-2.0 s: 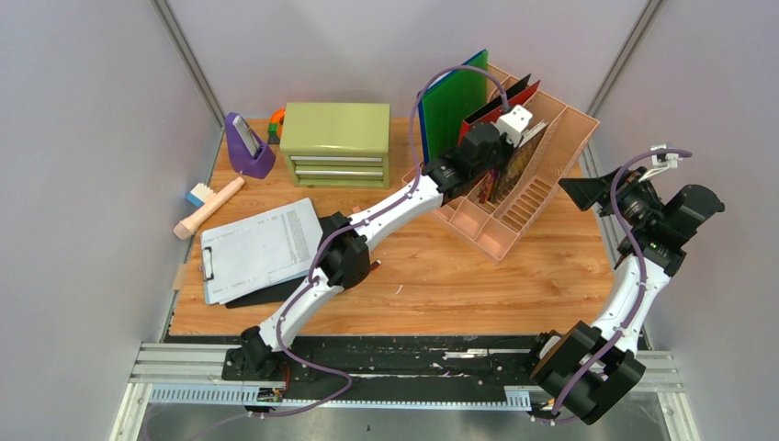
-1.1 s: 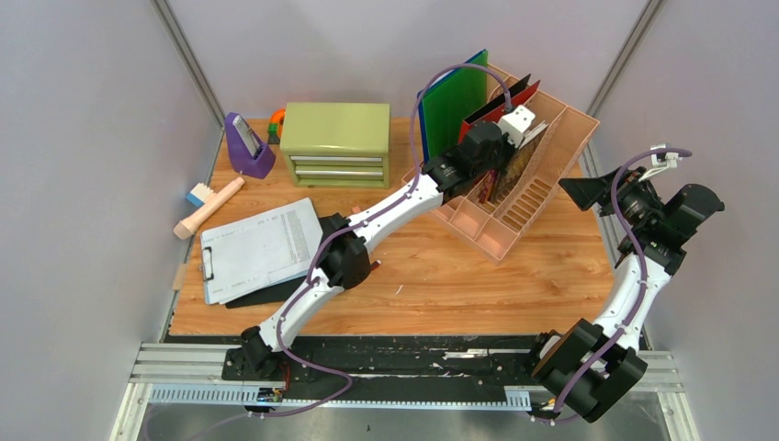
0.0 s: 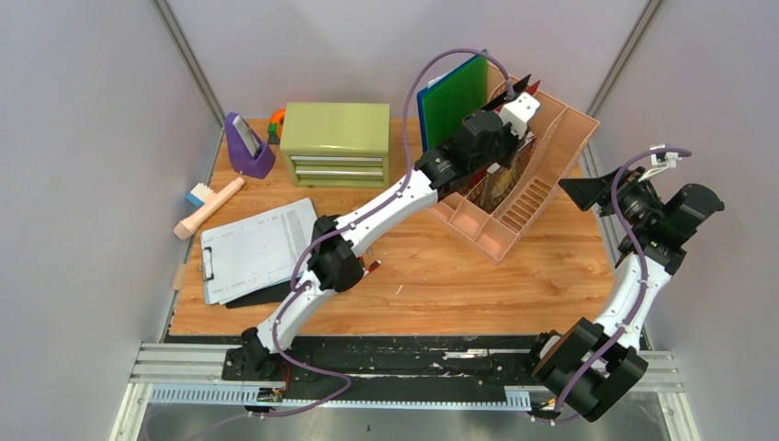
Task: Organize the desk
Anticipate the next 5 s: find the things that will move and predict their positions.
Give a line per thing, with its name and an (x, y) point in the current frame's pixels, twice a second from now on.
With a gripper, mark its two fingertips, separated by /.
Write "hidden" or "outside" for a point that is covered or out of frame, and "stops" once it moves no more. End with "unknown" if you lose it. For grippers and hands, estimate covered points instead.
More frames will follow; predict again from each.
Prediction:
robot's left gripper: (522, 139)/(526, 142) (501, 152)/(522, 170) (491, 143)/(517, 168) (475, 141)/(501, 164) (477, 158)/(494, 174) (492, 165)/(494, 166) (499, 159)/(502, 161) (504, 157)/(507, 159) (507, 147)/(516, 154) (498, 137)/(523, 157) (422, 158)/(446, 188)
robot's right gripper: (561, 179)/(577, 179) (561, 179)/(577, 179) (561, 180)/(576, 180) (561, 180)/(576, 180) (561, 180)/(576, 180) (561, 180)/(575, 181) (561, 180)/(575, 181) (561, 181)/(574, 182) (560, 181)/(574, 182) (560, 181)/(574, 182) (545, 182)/(561, 179)

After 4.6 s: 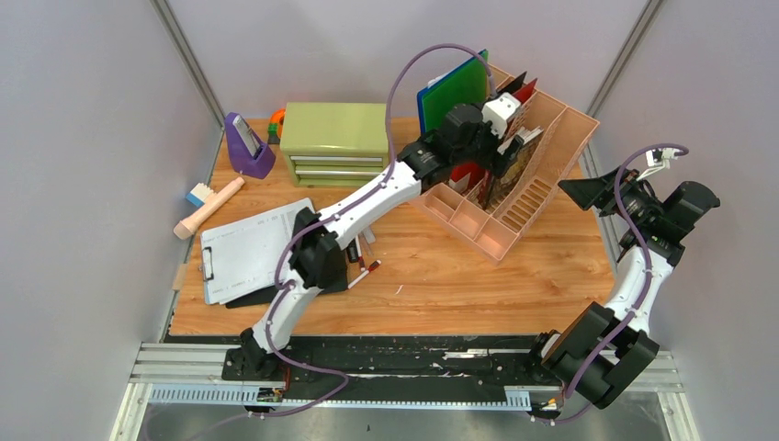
robot's left gripper: (492, 137)/(518, 159) (402, 164)/(425, 194) (276, 195)/(308, 213) (206, 238)/(243, 240) (184, 266)/(218, 260) (189, 276)/(221, 269) (196, 274)/(226, 270) (211, 265)/(236, 265) (211, 260)/(231, 261) (211, 252)/(228, 255) (211, 238)/(224, 242)
robot's right gripper: (560, 181)/(574, 182) (537, 183)/(553, 179) (451, 211)/(467, 187) (364, 247)/(373, 217) (315, 253)/(327, 230) (312, 264)/(326, 246) (312, 263)/(327, 247) (313, 263)/(328, 248) (315, 262)/(330, 248) stops

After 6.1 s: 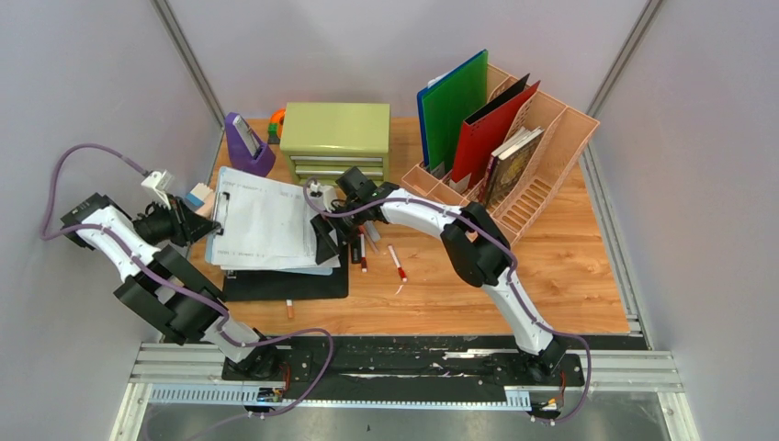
light blue clipboard with papers: (271, 223) (262, 208) (271, 206) (309, 201) (324, 213) (346, 220) (392, 200) (413, 201) (425, 204) (442, 198) (481, 166)
robot's left gripper: (218, 222)/(221, 223) (218, 199)/(221, 200) (247, 169)/(249, 171) (281, 165)/(282, 166) (300, 171)/(301, 173) (320, 187)/(320, 188) (316, 155)/(327, 183) (363, 160)/(369, 194) (398, 172)/(399, 188) (419, 180)/(419, 180) (459, 133)/(459, 133)
robot's right gripper: (318, 263)/(333, 250) (316, 228)/(331, 208) (341, 182)/(358, 148) (350, 203)/(359, 167) (351, 204)/(357, 167) (367, 208)/(367, 207) (420, 183)/(420, 182) (446, 190)/(446, 189) (453, 196)/(454, 195) (466, 196)/(472, 181) (532, 170)/(568, 156)

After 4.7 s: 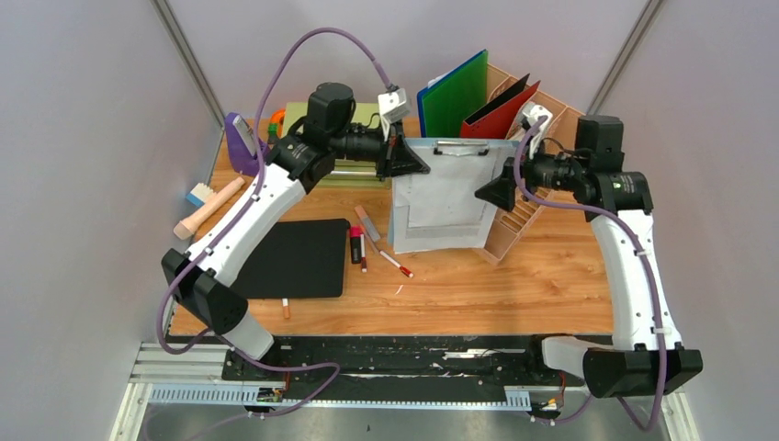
light blue clipboard with papers: (448, 196) (498, 156) (519, 142) (526, 140) (530, 139) (536, 138) (538, 144) (542, 156) (541, 164) (537, 169) (538, 170)
robot's left gripper: (429, 168)/(429, 168) (477, 125)/(477, 125) (506, 116)/(506, 116) (506, 117)/(506, 117) (510, 119)/(510, 119) (528, 118)/(528, 118) (532, 132)/(532, 132) (543, 146)/(543, 146) (539, 145)/(539, 145) (537, 145)/(548, 153) (543, 149)/(547, 152)
robot's right gripper: (476, 193)/(491, 171) (556, 165)/(596, 158) (603, 179)/(637, 192) (589, 193)/(620, 206) (592, 192)/(625, 204) (596, 194)/(628, 207) (597, 195)/(627, 209) (594, 196)/(623, 208) stops

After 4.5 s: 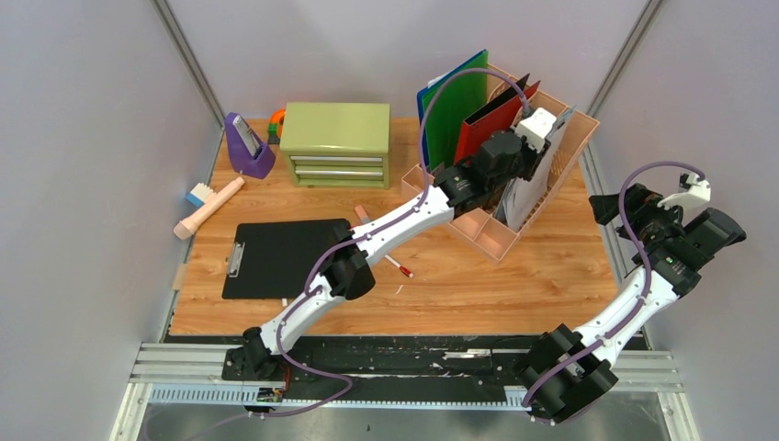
robot's left gripper: (536, 146)/(547, 153) (541, 148)/(548, 153) (545, 146)/(545, 146) (547, 136)/(552, 140) (542, 127)/(564, 147) (492, 115)/(521, 150) (351, 157)/(377, 186) (263, 183)/(298, 199) (215, 215)/(250, 216) (214, 252)/(246, 251) (215, 270)/(244, 268)
robot's right gripper: (592, 196)/(621, 207) (590, 196)/(618, 206) (588, 197)/(616, 207) (589, 198)/(617, 208) (586, 198)/(613, 206) (565, 198)/(593, 197) (495, 208)/(517, 179) (409, 239)/(419, 207) (365, 240)/(379, 218) (343, 261)/(358, 248) (336, 266)/(352, 256)

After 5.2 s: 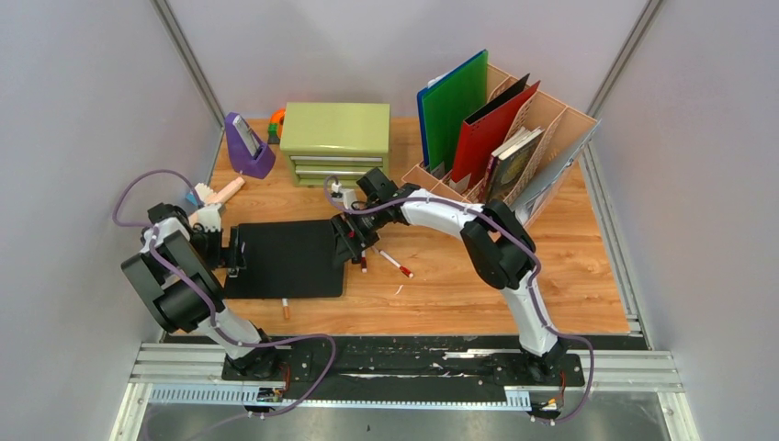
black clipboard: (286, 258) (285, 259) (283, 259) (282, 259) (282, 259) (281, 259) (282, 253) (283, 238) (309, 194) (338, 172) (358, 162)
robot's left gripper: (216, 267)/(245, 266) (220, 260)/(246, 260) (222, 258)/(249, 260) (224, 257)/(250, 259) (225, 257)/(250, 259) (225, 256)/(251, 259) (223, 254)/(249, 257) (201, 209)/(231, 215) (211, 200)/(239, 204) (246, 175)/(262, 182) (263, 160)/(278, 169)
robot's right gripper: (334, 265)/(350, 256) (331, 266)/(347, 259) (327, 261)/(341, 260) (331, 255)/(345, 258) (328, 251)/(340, 257) (328, 250)/(332, 253) (333, 249)/(333, 249) (331, 232)/(331, 232) (359, 201)/(359, 201) (399, 177)/(399, 177) (418, 180)/(418, 180)

